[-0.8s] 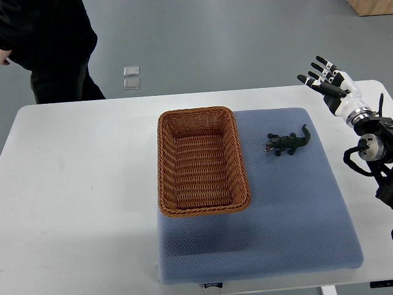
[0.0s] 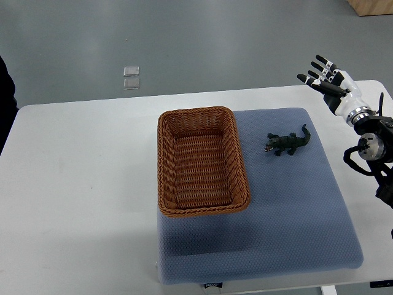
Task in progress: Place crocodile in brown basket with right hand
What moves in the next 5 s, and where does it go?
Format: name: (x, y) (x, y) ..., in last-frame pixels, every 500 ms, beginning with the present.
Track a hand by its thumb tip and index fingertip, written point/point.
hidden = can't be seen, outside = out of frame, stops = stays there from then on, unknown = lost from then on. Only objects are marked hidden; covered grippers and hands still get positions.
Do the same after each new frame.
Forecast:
right robot hand: (312, 86)/(298, 76) (311, 86)/(297, 76) (310, 86)/(296, 76) (309, 86)/(295, 77) (308, 85)/(293, 76) (281, 99)/(278, 57) (291, 137)/(267, 102) (295, 154)/(265, 123) (295, 156)/(267, 126) (294, 155)/(265, 128) (292, 155)/(266, 133)

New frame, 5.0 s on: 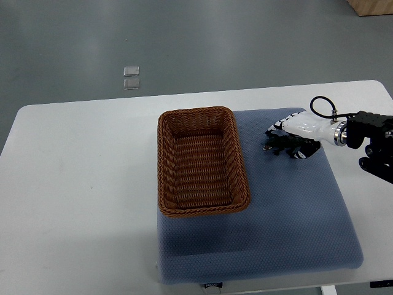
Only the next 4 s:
dark green toy crocodile: (287, 141) (285, 140) (284, 129) (265, 107) (228, 108) (200, 137) (200, 155) (200, 166) (200, 166)
right robot hand: (292, 155)/(266, 133) (292, 154)/(269, 132) (290, 144)/(273, 120) (271, 122)/(255, 98) (236, 123)/(213, 102) (214, 151)/(183, 132) (220, 149)/(185, 121) (226, 127)/(192, 89) (252, 87)/(258, 43)

